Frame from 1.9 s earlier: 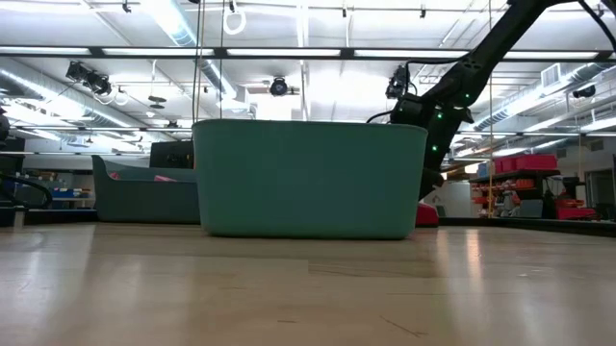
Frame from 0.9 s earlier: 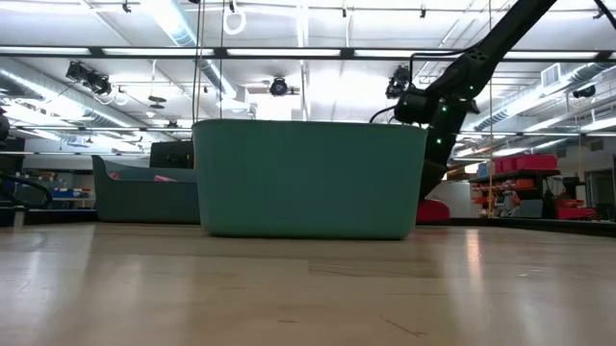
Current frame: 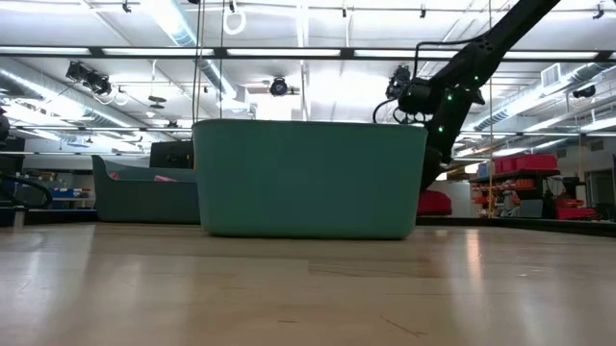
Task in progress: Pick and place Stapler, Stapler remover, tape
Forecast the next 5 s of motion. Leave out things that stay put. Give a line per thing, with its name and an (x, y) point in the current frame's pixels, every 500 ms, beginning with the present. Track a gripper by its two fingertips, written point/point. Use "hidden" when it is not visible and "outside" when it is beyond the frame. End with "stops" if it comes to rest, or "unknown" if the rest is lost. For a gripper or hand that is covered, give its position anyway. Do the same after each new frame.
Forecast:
red stapler: (414, 201) (407, 177) (408, 161) (420, 180) (419, 191) (419, 203) (419, 214) (419, 214) (419, 214) (415, 208) (408, 189)
robot's right gripper: (415, 193)/(417, 192) (408, 169)/(412, 170) (408, 153)/(411, 154) (417, 166)/(420, 167) (416, 191)/(419, 191) (418, 207)/(421, 206) (414, 208)/(422, 207) (420, 222)/(428, 220) (422, 221)/(427, 220) (417, 212)/(422, 211) (411, 197)/(417, 195)

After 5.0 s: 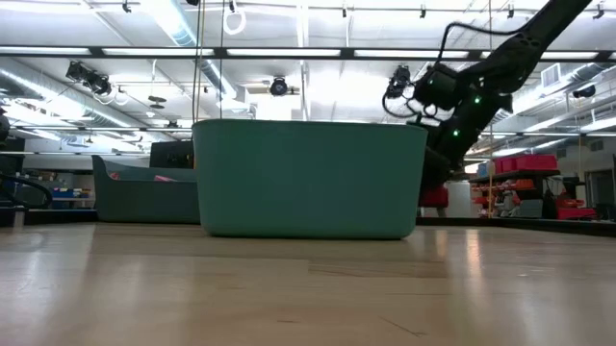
red stapler: (408, 189) (397, 149) (386, 108) (370, 70) (335, 62) (317, 98) (312, 141) (312, 132) (311, 108) hidden hidden
robot's right gripper: (411, 197)/(417, 195) (422, 167)/(429, 167) (397, 115)/(403, 121) (379, 78)/(383, 88) (345, 74)/(347, 82) (325, 110)/(325, 113) (340, 152)/(338, 153) (338, 140)/(336, 143) (336, 118)/(335, 123) (334, 164)/(333, 167) (338, 193)/(336, 193)

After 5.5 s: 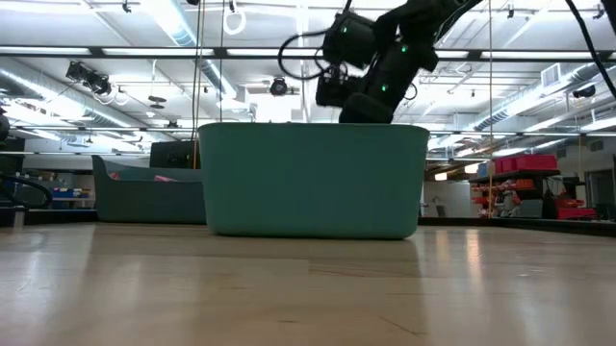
robot's right gripper: (337, 177)/(336, 178) (333, 123)/(333, 128) (325, 118)/(326, 121) (309, 102)/(309, 103) (289, 30)/(289, 31) (316, 33)/(316, 33) (388, 54)/(388, 54) (430, 66)/(430, 66) (455, 85)/(455, 85) (469, 88)/(469, 88) (482, 94)/(482, 94)

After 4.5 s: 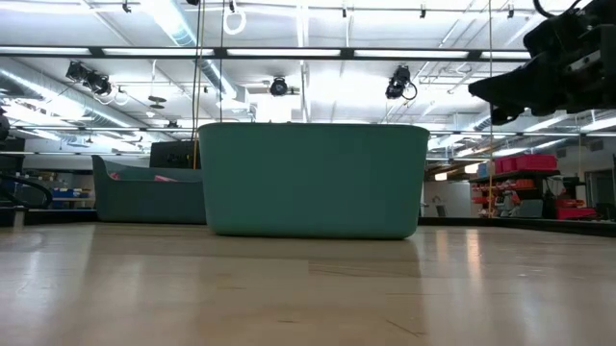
robot's right gripper: (469, 90)/(469, 90) (482, 93)/(482, 93) (487, 90)/(487, 90) (490, 84)/(490, 84) stops

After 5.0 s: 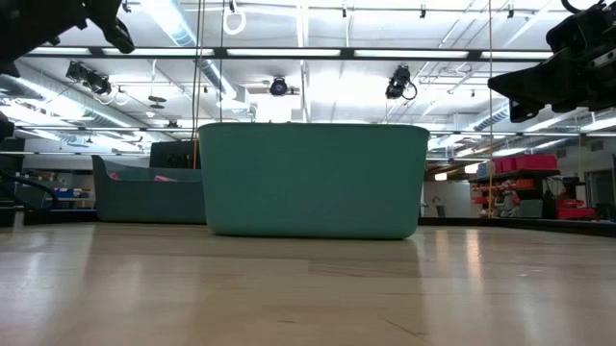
robot's left gripper: outside outside (153, 51)/(144, 41) (152, 79)/(143, 70) (151, 82)/(142, 74) (152, 75)/(143, 67) stops

